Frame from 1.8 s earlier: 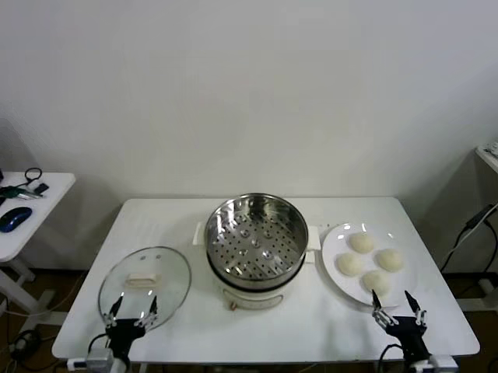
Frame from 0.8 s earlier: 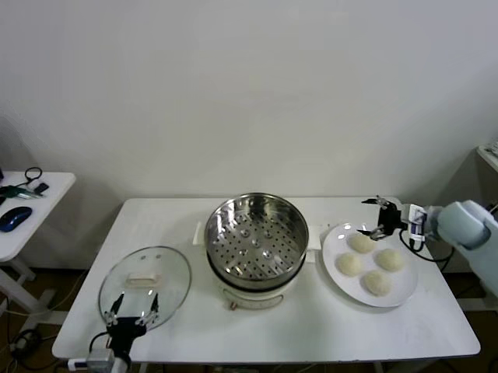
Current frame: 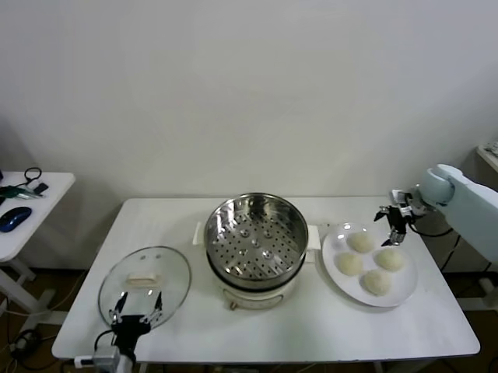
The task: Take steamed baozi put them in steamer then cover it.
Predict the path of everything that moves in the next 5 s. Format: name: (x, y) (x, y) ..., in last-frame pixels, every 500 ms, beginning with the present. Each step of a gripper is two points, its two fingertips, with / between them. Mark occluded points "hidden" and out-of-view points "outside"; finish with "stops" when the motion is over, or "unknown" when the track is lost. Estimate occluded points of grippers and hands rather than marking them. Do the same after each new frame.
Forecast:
white baozi: (361, 242) (361, 242) (359, 241) (349, 215) (303, 193) (266, 203) (255, 218) stops
robot's left gripper: (129, 291)/(162, 290) (126, 296)/(159, 295) (125, 298)/(158, 296) (124, 297)/(157, 296) (124, 296)/(158, 295) (121, 298)/(156, 296) (120, 301)/(154, 298) (121, 303)/(155, 300) (122, 302)/(156, 299) (120, 301)/(154, 298) (121, 305)/(155, 303)
robot's right gripper: (375, 224)/(382, 249) (365, 230)/(371, 253) (363, 233)/(367, 251) (348, 204)/(356, 222) (277, 177)/(297, 190) (253, 210)/(275, 216) (247, 218)/(268, 222) (250, 215)/(277, 222) (315, 180)/(337, 202) (354, 217)/(365, 243) (354, 249)/(361, 275)

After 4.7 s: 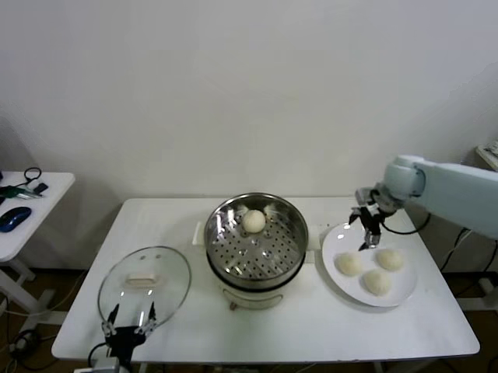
white baozi: (349, 264) (349, 264) (349, 264) (303, 235) (257, 206) (239, 231) (232, 241) stops
robot's right gripper: (354, 234)/(362, 260) (354, 253)/(360, 278) (355, 255)/(358, 272) (331, 195)/(334, 213) (257, 200)/(260, 221) (242, 226)/(244, 245) (239, 228)/(241, 252) (290, 196)/(297, 225) (369, 227)/(379, 256) (379, 262)/(388, 290) (379, 269)/(386, 295)

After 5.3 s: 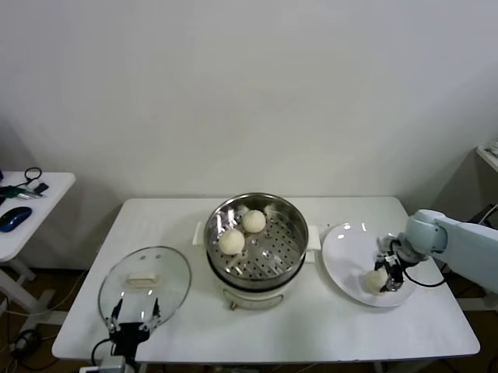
white baozi: (377, 281) (362, 251) (318, 253) (274, 255) (262, 260) (257, 265) stops
white baozi: hidden (390, 260) (390, 260) (390, 260) (390, 260) (390, 260) (390, 260) (390, 260) (390, 260) (391, 259) (355, 218)
robot's left gripper: (123, 297)/(158, 296) (122, 298)/(157, 297) (118, 299)/(154, 297) (112, 301)/(148, 298) (111, 301)/(147, 298) (110, 301)/(147, 298) (110, 297)/(147, 294) (110, 300)/(146, 297) (110, 303)/(146, 300) (111, 302)/(147, 299) (112, 299)/(148, 296)
robot's right gripper: (379, 272)/(385, 293) (354, 232)/(364, 252) (277, 208)/(300, 220) (257, 250)/(282, 253) (249, 264)/(272, 264) (257, 237)/(289, 244) (347, 198)/(367, 223) (388, 230)/(400, 256) (394, 246)/(403, 271) (393, 251)/(399, 272) (363, 203)/(369, 225)

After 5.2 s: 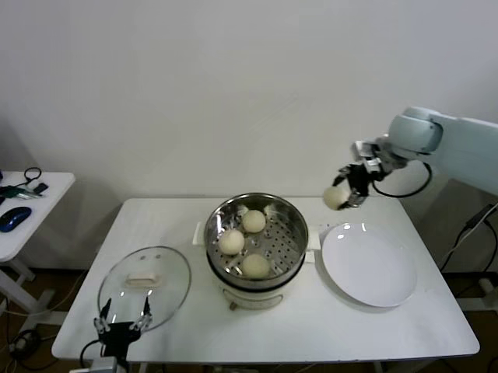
white baozi: (336, 197) (282, 217) (281, 236) (281, 240) stops
robot's left gripper: (112, 297)/(148, 294) (112, 295)/(148, 292) (112, 297)/(149, 294) (112, 295)/(148, 293) (110, 285)/(146, 284) (109, 267)/(146, 269) (101, 265)/(139, 269) (99, 263)/(127, 275) (122, 271)/(134, 286) (130, 263)/(139, 278) (134, 263)/(139, 273)
robot's right gripper: (330, 189)/(335, 212) (283, 210)/(288, 234) (283, 227)/(289, 250) (281, 225)/(288, 252) (278, 189)/(276, 218) (328, 139)/(307, 160) (374, 191)/(346, 202) (394, 261)/(363, 266) (402, 280)/(370, 282) (406, 286)/(373, 287) (404, 288)/(371, 289)

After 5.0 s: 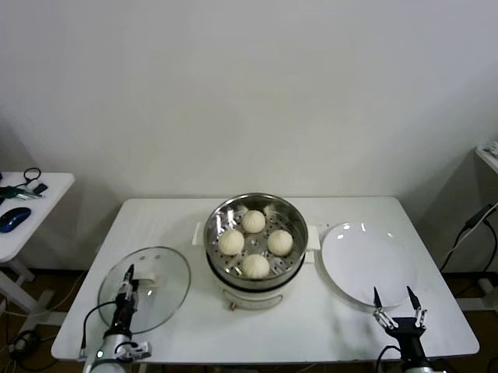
glass lid: (145, 290) (139, 285) (130, 260) (145, 232) (203, 225) (249, 229) (260, 235) (258, 236) stops
robot's left gripper: (134, 263)/(139, 273) (134, 266)/(135, 268) (109, 240)/(111, 241) (122, 201)/(124, 203) (189, 194)/(190, 196) (239, 197)/(240, 199) (254, 206)/(254, 208) (251, 208)/(251, 210) (248, 210)/(249, 212) (253, 208)/(254, 217) (238, 207)/(250, 230)
robot's right gripper: (404, 288)/(371, 289) (404, 287)/(371, 288) (411, 284)/(377, 285) (411, 282)/(377, 283) (410, 281)/(377, 282) (415, 280)/(381, 280) (415, 282)/(381, 282) (415, 282)/(381, 282) (412, 282)/(379, 282) (408, 279)/(374, 281) (401, 281)/(368, 283)

